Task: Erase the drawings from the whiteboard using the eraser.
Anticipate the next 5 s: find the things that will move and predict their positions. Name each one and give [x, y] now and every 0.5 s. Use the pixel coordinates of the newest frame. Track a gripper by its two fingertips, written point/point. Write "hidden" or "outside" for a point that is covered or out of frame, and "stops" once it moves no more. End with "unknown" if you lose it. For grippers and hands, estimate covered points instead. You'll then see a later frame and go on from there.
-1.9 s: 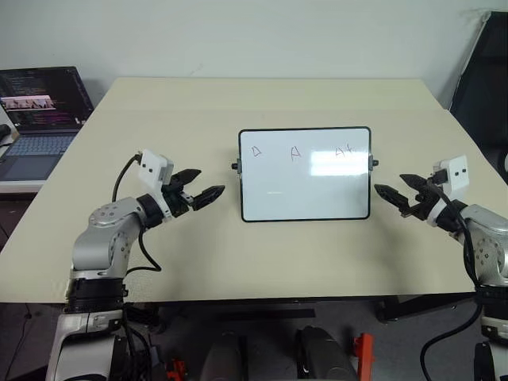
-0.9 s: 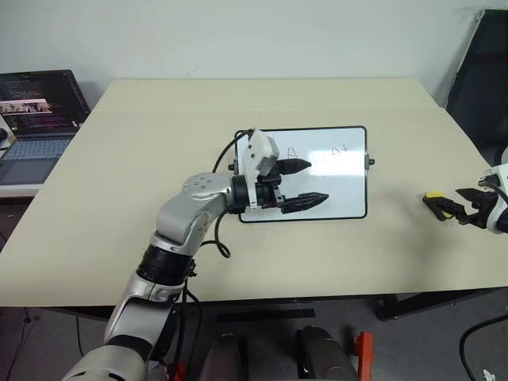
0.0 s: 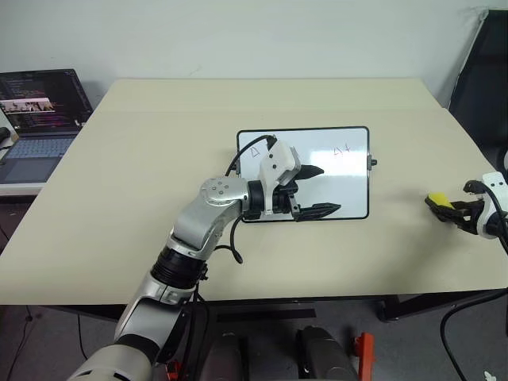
yellow and black eraser: [440, 206] [451, 189] [308, 141] [259, 136] [248, 175] [263, 152] [370, 170] [387, 165] [391, 162] [323, 134] [294, 157]
left gripper: [325, 171]/[341, 206] [302, 161]/[319, 194] [217, 156]/[239, 185] [197, 166]/[221, 194] [197, 169]/[223, 198] [204, 157]/[229, 188] [220, 155]/[239, 190] [218, 155]/[237, 188] [219, 150]/[239, 183] stops
right gripper: [444, 203]/[433, 206] [456, 187]/[447, 192] [314, 135]/[301, 149] [264, 129]/[254, 142] [254, 170]/[245, 182] [266, 144]/[255, 158] [372, 162]/[360, 179] [391, 157]/[378, 174] [394, 155]/[381, 171] [329, 128]/[316, 141] [300, 152]/[291, 164]

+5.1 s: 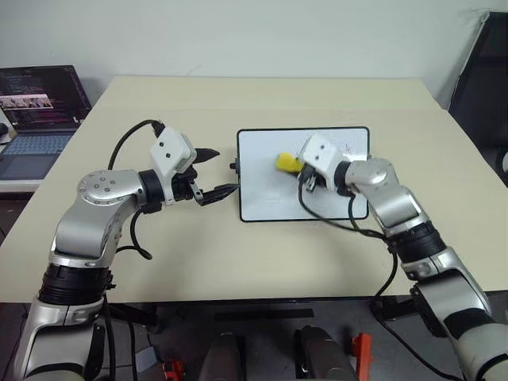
yellow and black eraser: [291, 164] [293, 171] [302, 156] [294, 181] [396, 160] [400, 161] [403, 162] [387, 153] [367, 142] [359, 139] [355, 142]
left gripper: [221, 153]/[240, 186] [223, 153]/[242, 185] [225, 152]/[245, 184] [233, 150]/[252, 183] [221, 147]/[239, 179] [220, 147]/[239, 180] [220, 148]/[239, 180] [225, 148]/[244, 181] [232, 149]/[251, 182] [237, 153]/[256, 185] [239, 153]/[257, 187]
right gripper: [297, 160]/[288, 171] [300, 165]/[291, 178] [309, 151]/[300, 163] [298, 175]/[288, 188] [404, 155]/[391, 168] [407, 156]/[394, 169] [410, 156]/[398, 170] [395, 148]/[382, 161] [375, 138]/[363, 149] [367, 135]/[356, 146] [361, 139]/[352, 149]

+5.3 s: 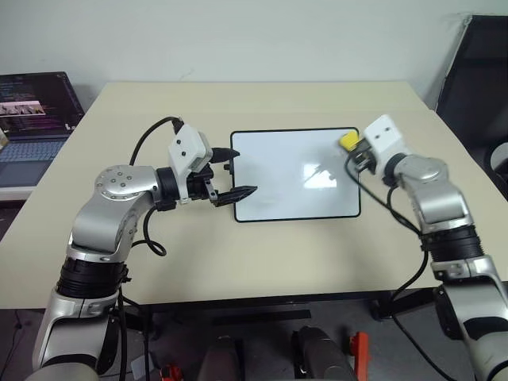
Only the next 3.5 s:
yellow and black eraser: [352, 144] [339, 159] [347, 158] [400, 130] [434, 187] [445, 212] hidden [455, 217]
left gripper: [240, 153]/[258, 187] [244, 154]/[261, 188] [248, 155]/[265, 188] [262, 159]/[278, 193] [296, 171]/[308, 208] [270, 151]/[289, 184] [180, 120]/[214, 137] [169, 161]/[203, 162]
right gripper: [358, 141]/[349, 152] [347, 156]/[337, 167] [355, 154]/[344, 165] [410, 127]/[396, 138] [443, 184]/[431, 189] [453, 179]/[431, 188] [425, 162]/[392, 172] [415, 174]/[383, 179]

